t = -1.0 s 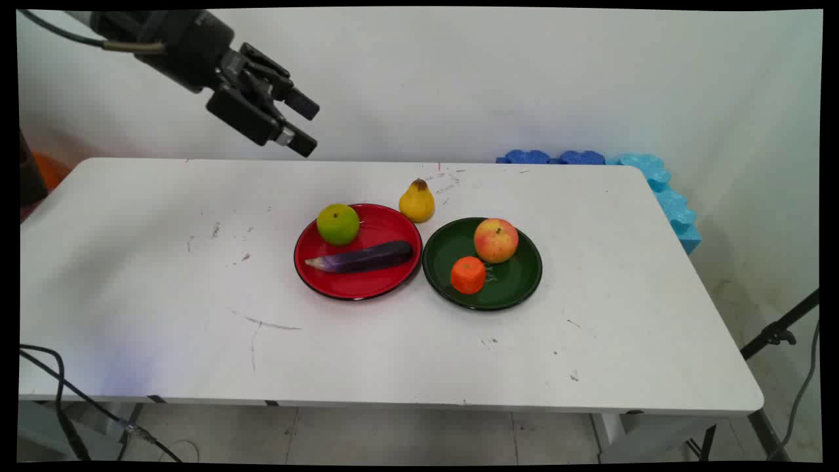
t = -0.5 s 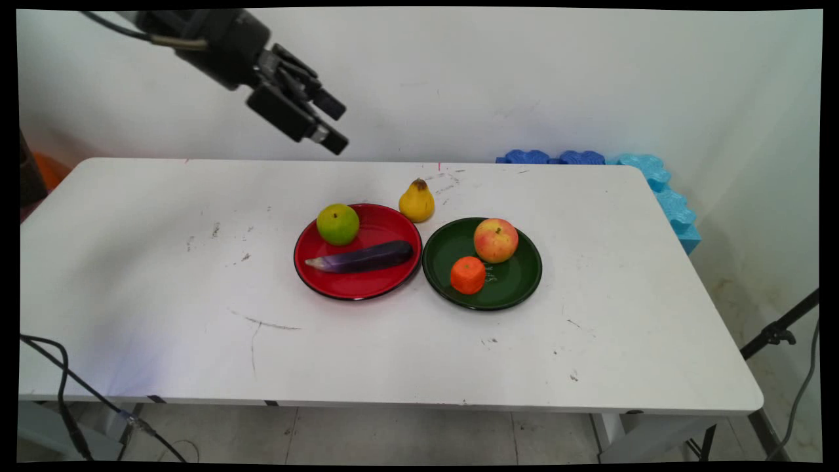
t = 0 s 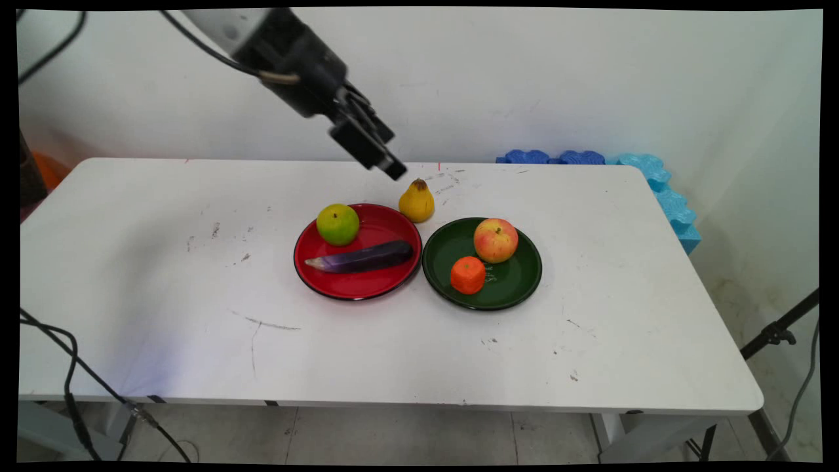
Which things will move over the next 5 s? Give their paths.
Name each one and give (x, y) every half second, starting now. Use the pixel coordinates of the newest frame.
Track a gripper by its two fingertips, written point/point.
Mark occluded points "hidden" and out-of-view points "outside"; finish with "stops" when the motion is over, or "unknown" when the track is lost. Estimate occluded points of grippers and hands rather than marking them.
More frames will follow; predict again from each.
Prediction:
small orange tangerine: (468, 274) (468, 274) (468, 274) (468, 274) (468, 274) (468, 275) (465, 271) (464, 253) (451, 229) (425, 238) (400, 275)
black two-finger gripper: (400, 174)/(391, 139) (432, 209)/(424, 180) (464, 243)/(457, 221) (477, 259)/(469, 236) (486, 272)/(477, 248) (487, 276)/(477, 255) (483, 270)/(473, 257) (480, 251)/(471, 239) (466, 227)/(458, 215) (438, 238)/(433, 219) (399, 279)/(414, 266)

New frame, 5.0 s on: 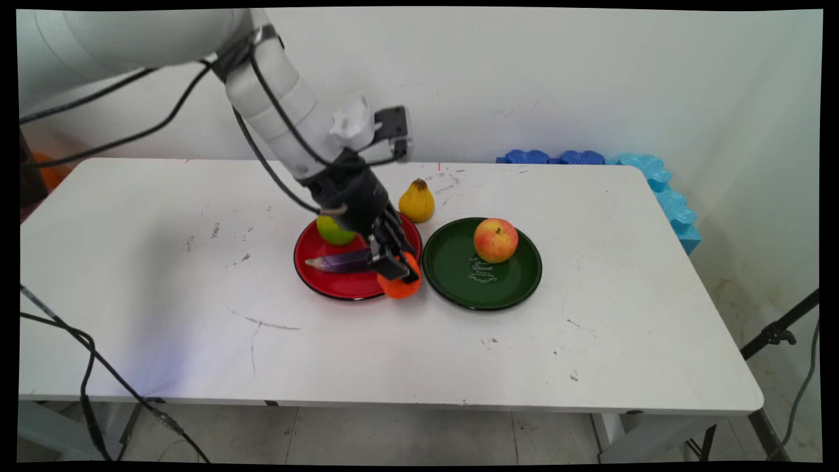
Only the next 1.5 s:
small orange tangerine: (400, 275) (402, 295) (409, 301) (418, 314)
black two-finger gripper: (399, 279)/(414, 266) (399, 299)/(414, 286) (409, 306)/(420, 289) (417, 314)/(429, 304)

